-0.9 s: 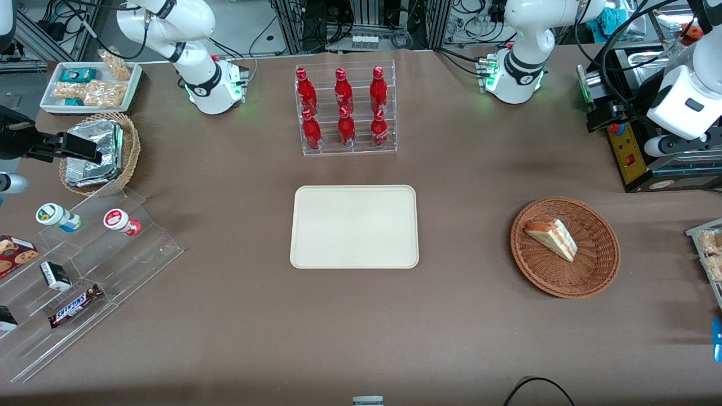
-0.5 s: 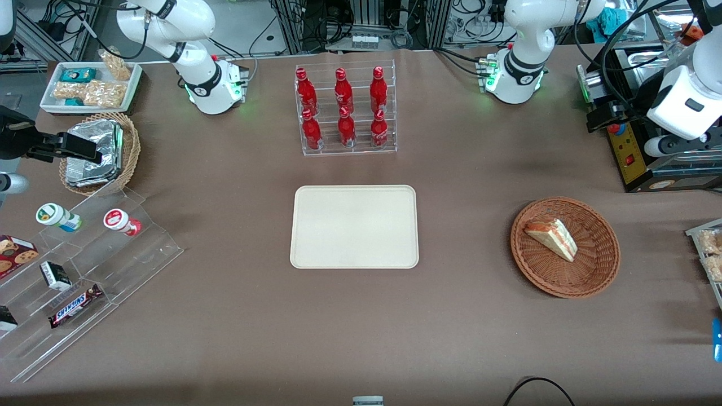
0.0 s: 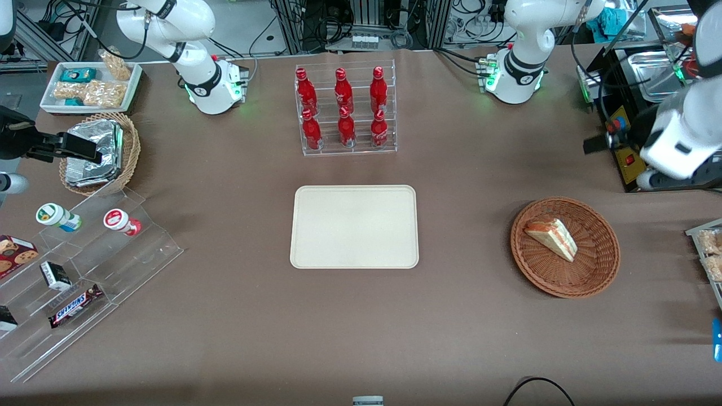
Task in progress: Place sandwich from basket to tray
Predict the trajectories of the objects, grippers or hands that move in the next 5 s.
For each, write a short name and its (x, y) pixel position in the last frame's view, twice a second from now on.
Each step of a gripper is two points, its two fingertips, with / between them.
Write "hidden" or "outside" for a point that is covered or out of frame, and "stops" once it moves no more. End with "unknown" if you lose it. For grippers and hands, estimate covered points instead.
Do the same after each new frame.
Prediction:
wedge sandwich: (553, 238) (553, 238) (553, 238) (553, 238) (553, 238) (553, 241) (539, 239) (473, 229) (384, 217) (371, 222) (368, 224)
gripper: (587, 149)/(630, 140) (571, 202)/(605, 190) (560, 231)/(585, 212) (547, 239)/(569, 220) (542, 243)/(561, 223) (544, 240)/(553, 230) (548, 234)/(553, 230) (446, 210)/(452, 209) (379, 194)/(385, 194) (364, 204)/(374, 203) (350, 210)/(374, 207)

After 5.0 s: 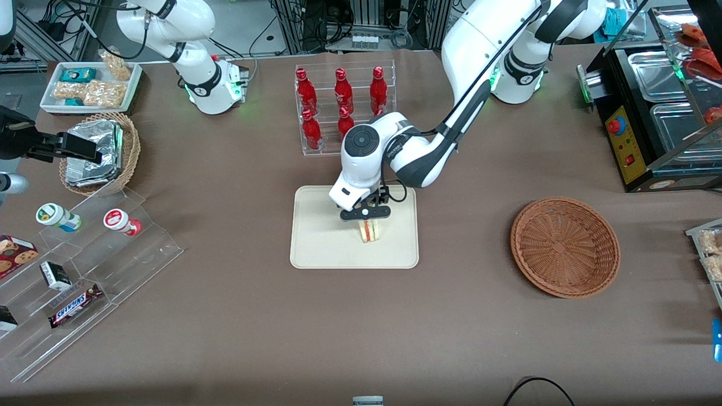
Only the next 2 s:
gripper: (350, 210)/(374, 207) (384, 218)/(417, 209) (485, 192)/(525, 185) (541, 173)/(586, 164) (570, 140)/(617, 127)

